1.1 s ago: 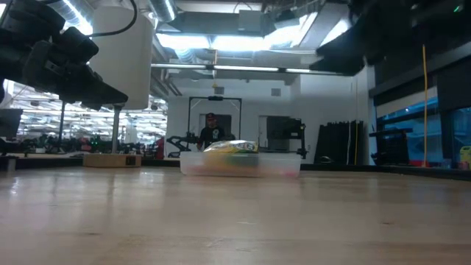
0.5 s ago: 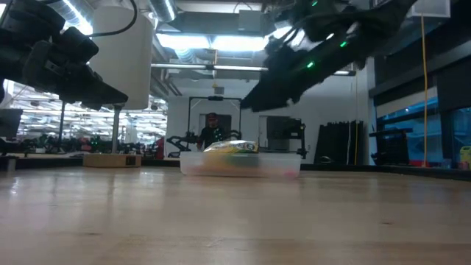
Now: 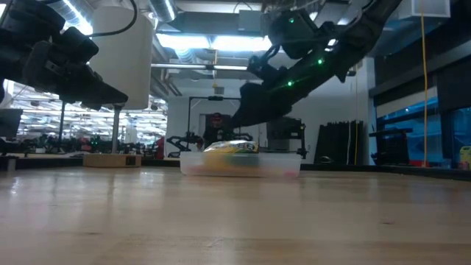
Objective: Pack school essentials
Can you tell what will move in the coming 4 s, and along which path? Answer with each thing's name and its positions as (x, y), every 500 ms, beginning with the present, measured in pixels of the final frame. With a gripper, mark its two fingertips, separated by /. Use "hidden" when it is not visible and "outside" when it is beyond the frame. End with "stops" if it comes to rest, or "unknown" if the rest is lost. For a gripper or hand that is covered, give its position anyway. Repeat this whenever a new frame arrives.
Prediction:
robot's right gripper: (226, 126)/(243, 124) (232, 155)/(250, 149) (230, 130)/(245, 126) (276, 88)/(279, 99) (362, 66)/(343, 85) (408, 53)/(369, 73) (420, 26)/(378, 50) (421, 35)/(379, 57) (421, 34)/(379, 57)

